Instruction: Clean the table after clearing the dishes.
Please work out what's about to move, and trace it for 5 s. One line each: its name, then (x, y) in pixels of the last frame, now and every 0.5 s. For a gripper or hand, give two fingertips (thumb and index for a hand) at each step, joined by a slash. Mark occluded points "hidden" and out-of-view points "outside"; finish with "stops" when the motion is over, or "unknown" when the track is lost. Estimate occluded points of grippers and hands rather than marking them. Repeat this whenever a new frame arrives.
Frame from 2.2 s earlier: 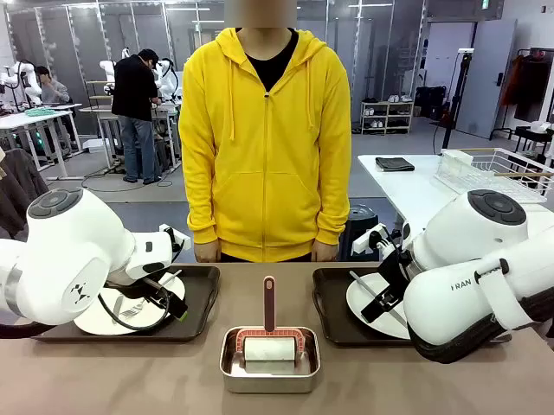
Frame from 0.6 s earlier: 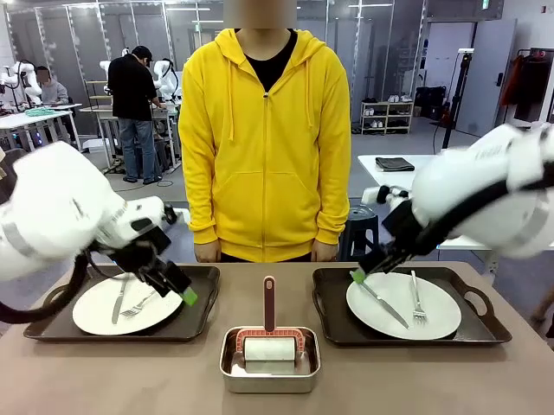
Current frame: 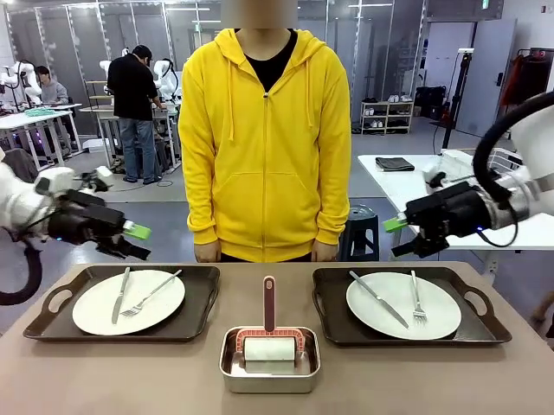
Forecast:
dark brown tray: (126, 303) (126, 303) (126, 303) (126, 303) (126, 303) (134, 301) (168, 286) (278, 238) (395, 198) (416, 192) (413, 189)
white plate: (129, 302) (129, 302) (129, 302) (129, 302) (129, 302) (135, 299) (168, 285) (275, 234) (395, 194) (416, 190) (413, 187)
silver table knife: (120, 296) (120, 296) (120, 296) (120, 296) (120, 296) (126, 294) (156, 280) (258, 233) (383, 197) (411, 194) (409, 190)
silver fork: (150, 295) (150, 295) (150, 295) (150, 295) (150, 295) (155, 293) (184, 278) (285, 228) (393, 191) (410, 186) (408, 183)
hand on the left: (218, 259)/(213, 265) (218, 259)/(213, 265) (213, 260)/(208, 266) (189, 260)/(182, 266) (134, 261)/(122, 267) (101, 264)/(86, 269) (124, 258)/(111, 265) (213, 226)/(206, 236) (348, 207)/(347, 215) (411, 210)/(407, 216) (413, 203)/(408, 208)
hand on the right: (313, 258)/(319, 264) (313, 258)/(318, 264) (309, 259)/(314, 265) (289, 257)/(294, 264) (242, 259)/(250, 269) (216, 265)/(227, 277) (238, 254)/(248, 262) (307, 211)/(318, 216) (370, 178)/(379, 180) (370, 178)/(377, 181) outside
robot's left gripper: (147, 237)/(149, 255) (52, 224)/(72, 249) outside outside outside outside outside outside outside outside (60, 195)/(60, 210)
robot's right gripper: (393, 253)/(385, 227) (456, 244)/(456, 207) outside outside stops

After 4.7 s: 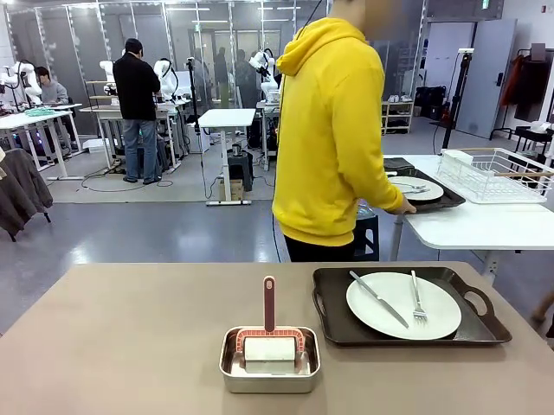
silver table knife: (406, 193) (410, 188) (413, 188) (414, 188) (414, 188) (407, 168) (415, 140) (417, 137) (416, 133) (409, 140) (407, 146)
dark gray cloth: (395, 163) (395, 163) (395, 163) (395, 163) (395, 163) (398, 148) (416, 135) (419, 139) (422, 137) (411, 146) (400, 143)
hand on the left: (414, 207)/(409, 214) (413, 201)/(407, 205) (403, 196)/(397, 201) (412, 188)/(406, 192) (415, 187)/(409, 190) (421, 172)/(416, 177) (421, 141)/(416, 149) (417, 137)/(413, 147) (410, 140)/(406, 150) (409, 144)/(403, 153) (413, 144)/(409, 153)
hand on the right: outside outside outside outside outside (392, 135)/(399, 138) (398, 127)/(406, 131) (405, 131)/(415, 134) (412, 128)/(423, 129) outside outside
robot's left gripper: outside (108, 204)/(105, 210) (169, 256)/(167, 250) (174, 262)/(171, 254) (180, 264)/(180, 253) (224, 278)/(227, 261) (252, 283)/(255, 268) (263, 290)/(266, 278) (267, 299)/(270, 287) (267, 302)/(270, 290) (270, 304)/(273, 292)

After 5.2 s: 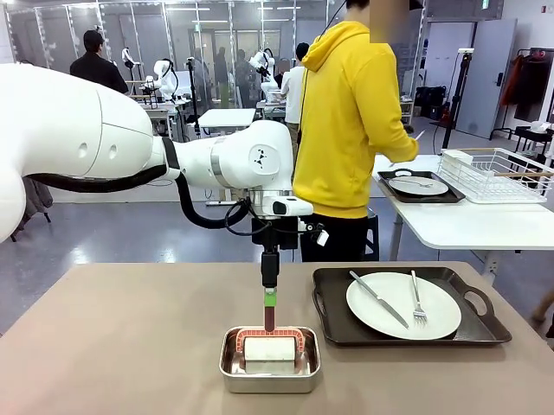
silver table knife: (409, 148) (424, 152) (439, 156) (452, 159) stops
silver fork: (414, 182) (414, 182) (414, 182) (415, 177) (420, 147) (421, 139) (421, 134) (426, 131) (444, 126) (459, 140) (455, 157)
pink lint roller: (269, 329) (269, 329) (269, 328) (265, 318) (245, 271) (234, 258) (232, 260) (220, 268) (210, 283) (209, 295) (202, 300)
dark gray cloth: (396, 138) hidden hidden hidden (418, 147) (421, 143) (421, 136) (414, 140) (403, 143) (394, 151) hidden
hand on the left: (416, 143)/(413, 152) (415, 156)/(409, 164) (413, 169)/(406, 176) (413, 174)/(405, 180) (420, 144)/(416, 151) (420, 137)/(417, 145) (423, 132)/(419, 140) (425, 132)/(423, 140) (446, 124)/(445, 132) (466, 130)/(468, 136) (453, 160)/(454, 166)
robot's left gripper: (270, 306)/(272, 295) (270, 310)/(271, 303) (271, 307)/(271, 307) (270, 300)/(270, 297) (251, 245)/(246, 243) (231, 236)/(224, 236) (232, 237)/(224, 237) (222, 242)/(214, 242) (204, 263)/(196, 264) (202, 275)/(194, 278) (193, 284)/(186, 287)

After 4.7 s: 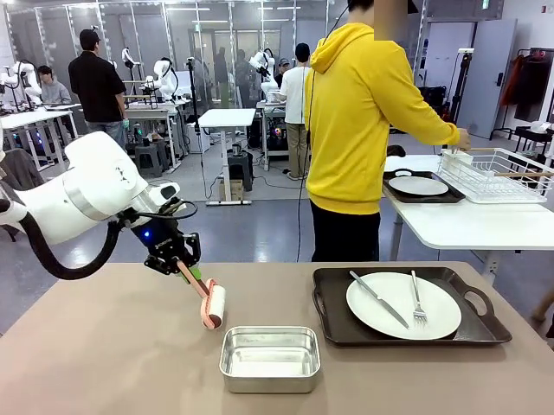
white plate: (418, 186) (418, 186) (417, 185) (415, 174) (412, 166) (420, 162) (425, 159) (430, 167) (450, 162) (474, 153) (497, 144)
pink lint roller: (207, 297) (199, 302) (183, 306) (143, 310) (98, 314) (63, 317) (49, 304) (46, 272) (46, 265) stops
dark gray cloth: (391, 152) hidden hidden hidden (412, 155) (419, 166) (430, 154) (419, 164) (412, 163) (407, 157) (401, 151)
hand on the left: (463, 145)/(467, 149) (446, 170)/(445, 177) (432, 185)/(429, 195) (430, 176)/(425, 185) (427, 160)/(424, 170) (443, 155)/(440, 165) (438, 153)/(435, 163) (440, 160)/(436, 169) (457, 150)/(457, 158) (479, 135)/(481, 142) (500, 120)/(505, 125)
hand on the right: outside outside outside outside outside (400, 172)/(410, 175) (412, 146)/(422, 148) (400, 167)/(410, 169) (394, 165)/(404, 168) (392, 155)/(400, 158) (389, 144)/(396, 148)
robot's left gripper: (199, 277)/(192, 280) (189, 285)/(182, 289) (174, 287)/(167, 290) (133, 291)/(126, 294) (87, 294)/(79, 296) (54, 297)/(45, 297) (45, 291)/(35, 291) (37, 245)/(27, 244) stops

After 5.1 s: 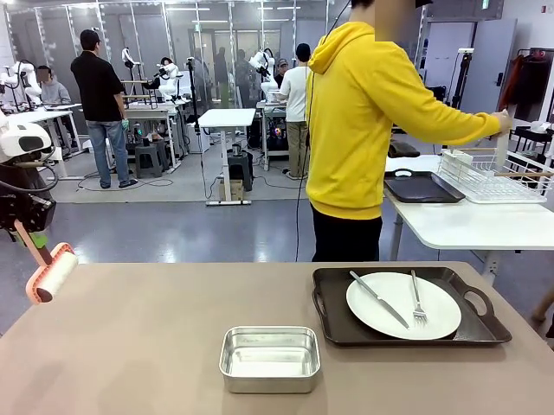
white plate: (502, 142) (506, 153) (511, 159) stops
pink lint roller: (47, 266) (80, 257) (136, 255) (220, 271) (265, 305) (264, 306) (266, 316) (265, 324) (263, 332) (262, 338) (264, 337)
dark gray cloth: (400, 150) (393, 152) (388, 155) (385, 161) (391, 164) stops
hand on the left: (504, 117)/(510, 122) (516, 129)/(525, 131) (510, 145)/(520, 144) (470, 170)/(477, 167) (407, 204)/(403, 211) (360, 219)/(352, 226) (366, 215)/(359, 222) (340, 216)/(333, 223) (314, 217)/(308, 225) (275, 219)/(271, 228) (186, 225)/(184, 234)
hand on the right: (389, 142)/(396, 146) outside outside outside (386, 161)/(394, 164) (391, 166)/(400, 167) (379, 167)/(385, 165) (368, 184)/(374, 185) (357, 201)/(363, 204) (341, 217)/(346, 222) (301, 229)/(304, 237)
robot's left gripper: (40, 244)/(30, 243) (49, 241)/(39, 239) (145, 227)/(140, 222) (223, 255)/(222, 248) (262, 286)/(263, 279) (260, 285)/(261, 278) (263, 298)/(265, 292) (264, 315)/(266, 309) (259, 319)/(260, 313) (262, 317)/(264, 312) (266, 316)/(267, 312)

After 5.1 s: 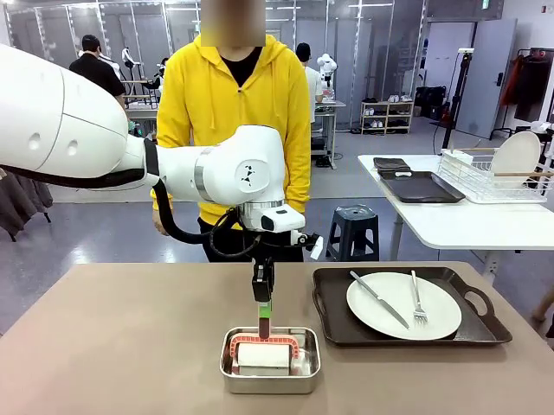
hand on the left: (169, 227)/(166, 235) (209, 229)/(206, 237) (237, 251)/(233, 257) (229, 256)/(224, 262) (214, 257)/(209, 264) (217, 257)/(212, 263) stops
hand on the right: (293, 232)/(295, 239) (290, 232)/(293, 239) (325, 251)/(326, 258) (321, 255)/(324, 261) (313, 257)/(317, 263) stops
robot's left gripper: (266, 316)/(267, 312) (265, 316)/(267, 311) (267, 322)/(270, 309) (267, 321)/(272, 301) (261, 305)/(264, 286) (261, 305)/(265, 285) (261, 305)/(265, 286) (261, 305)/(265, 286) (262, 303)/(265, 284) (229, 245)/(221, 246) (129, 225)/(119, 244)

